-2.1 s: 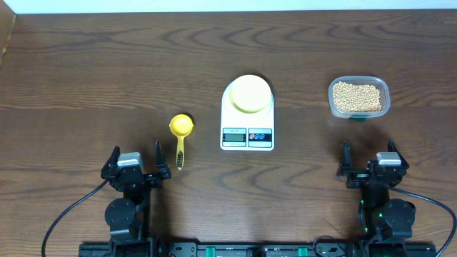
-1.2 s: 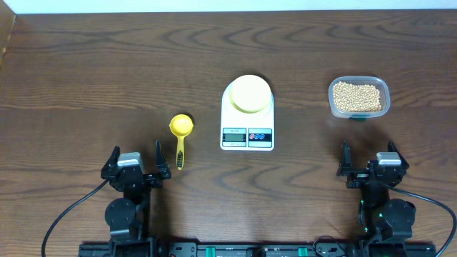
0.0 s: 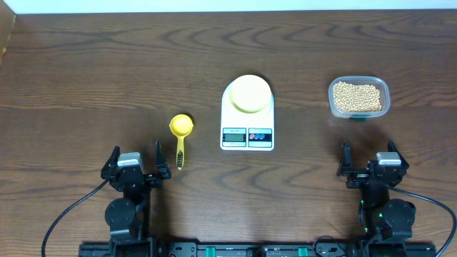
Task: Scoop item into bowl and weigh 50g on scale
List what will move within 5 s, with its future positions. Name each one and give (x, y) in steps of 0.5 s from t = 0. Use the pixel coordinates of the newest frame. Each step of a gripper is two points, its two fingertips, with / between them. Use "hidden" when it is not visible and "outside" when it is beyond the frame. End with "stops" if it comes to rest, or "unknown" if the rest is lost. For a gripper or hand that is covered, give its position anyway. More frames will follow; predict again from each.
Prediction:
robot's left gripper: (120, 147)/(158, 144) (120, 147)/(158, 144) (120, 147)/(158, 144) (120, 147)/(158, 144) (119, 146)/(158, 143) (99, 136)/(145, 132) (90, 117)/(138, 114) (143, 141)/(177, 132) (153, 143)/(183, 133) (161, 156)/(189, 149) (164, 149)/(190, 143)

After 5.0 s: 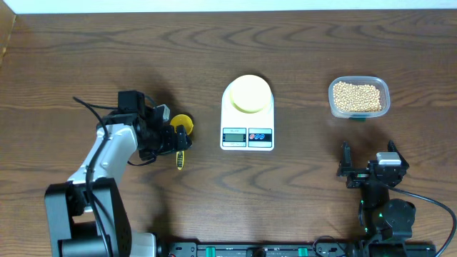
yellow measuring scoop: (181, 133) (181, 133) (182, 133) (182, 133) (182, 135) (178, 114) (167, 80) (155, 50) (147, 38) (142, 26) (154, 18)
robot's left gripper: (164, 149)/(190, 143) (176, 149)/(196, 142) (182, 148)/(194, 144) (183, 148)/(190, 146) (189, 149)/(191, 149) (189, 133)/(189, 133) (177, 90)/(178, 89) (171, 62)/(171, 62) (166, 53)/(167, 53) (160, 38)/(161, 38) (176, 23)/(176, 22)
robot's right gripper: (346, 143)/(387, 142) (346, 143)/(387, 142) (346, 143)/(387, 142) (346, 143)/(387, 142) (346, 143)/(387, 142) (346, 143)/(387, 142) (346, 143)/(387, 142) (344, 140)/(386, 138) (380, 125)/(432, 129) (371, 48)/(423, 42) (313, 23)/(334, 15)

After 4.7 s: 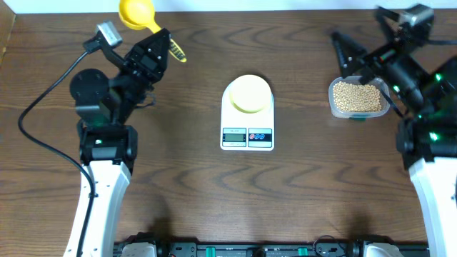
yellow measuring scoop: (144, 21) (161, 17) (182, 18) (195, 21) (198, 22) (199, 22) (202, 22) (216, 26) (247, 35) (277, 43) (315, 65)
robot's left gripper: (165, 32)/(166, 32) (184, 21)/(184, 21) (202, 26)/(202, 26) (216, 33)/(216, 33) (216, 33)/(216, 32) (216, 33)/(216, 32) (221, 34)/(221, 34) (223, 35)/(224, 35) (219, 39)/(229, 32) (204, 59)/(223, 48) (193, 92)/(216, 77)
robot's right gripper: (335, 36)/(375, 15) (284, 25)/(300, 24) (235, 40)/(243, 41) (227, 46)/(229, 50) (227, 50)/(228, 55) (227, 50)/(228, 56) (227, 51)/(227, 55) (227, 52)/(227, 54) (228, 52)/(228, 52) (261, 59)/(261, 59) (321, 91)/(321, 91)

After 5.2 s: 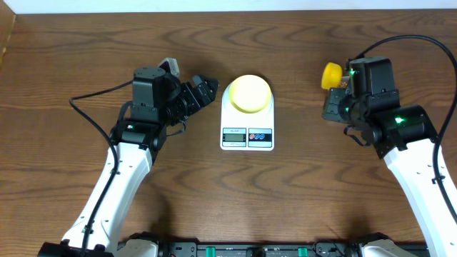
yellow measuring scoop: (333, 81) (354, 66) stops
robot's left gripper: (193, 96)/(216, 82) (184, 116)/(212, 104) (191, 125)/(224, 120) (206, 136)/(239, 135) (218, 139)/(250, 139) stops
robot's right gripper: (335, 100)/(335, 100) (354, 87)/(354, 87) (363, 86)/(363, 86) stops

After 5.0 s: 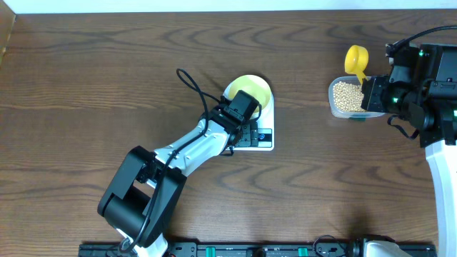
yellow measuring scoop: (358, 65) (357, 66) (357, 66) (357, 67) (357, 68) (357, 68) (358, 65) (361, 51) (369, 38) (381, 60) (384, 82)
robot's left gripper: (219, 137)/(250, 137) (219, 137)/(250, 137) (220, 137)/(251, 137) (220, 137)/(251, 137) (221, 132)/(252, 132) (213, 129)/(244, 126) (175, 118)/(206, 114) (155, 116)/(188, 113) stops
robot's right gripper: (365, 87)/(365, 87) (365, 88)/(365, 88) (365, 88)/(365, 88) (365, 89)/(365, 89) (365, 89)/(365, 89) (365, 89)/(365, 89) (366, 86)/(366, 86) (367, 81)/(367, 81) (373, 56)/(373, 56) (386, 89)/(386, 89) (388, 102)/(388, 102)

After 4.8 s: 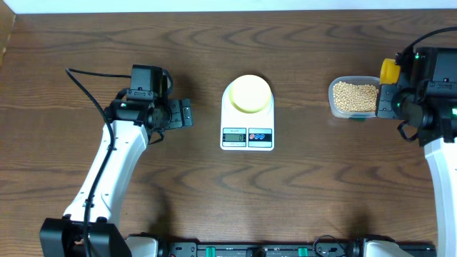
yellow measuring scoop: (389, 77) (377, 88) (367, 97) (360, 99) (355, 99) (355, 98) (359, 95) (349, 89) (313, 83) (287, 79) (275, 78)
robot's right gripper: (391, 97)/(391, 97) (380, 109)/(380, 109) (366, 113)/(366, 113) (359, 116)/(359, 116) (349, 116)/(349, 116) (357, 116)/(357, 116) (367, 115)/(367, 115) (369, 109)/(369, 109) (341, 103)/(341, 103) (292, 98)/(292, 98) (282, 100)/(282, 100)

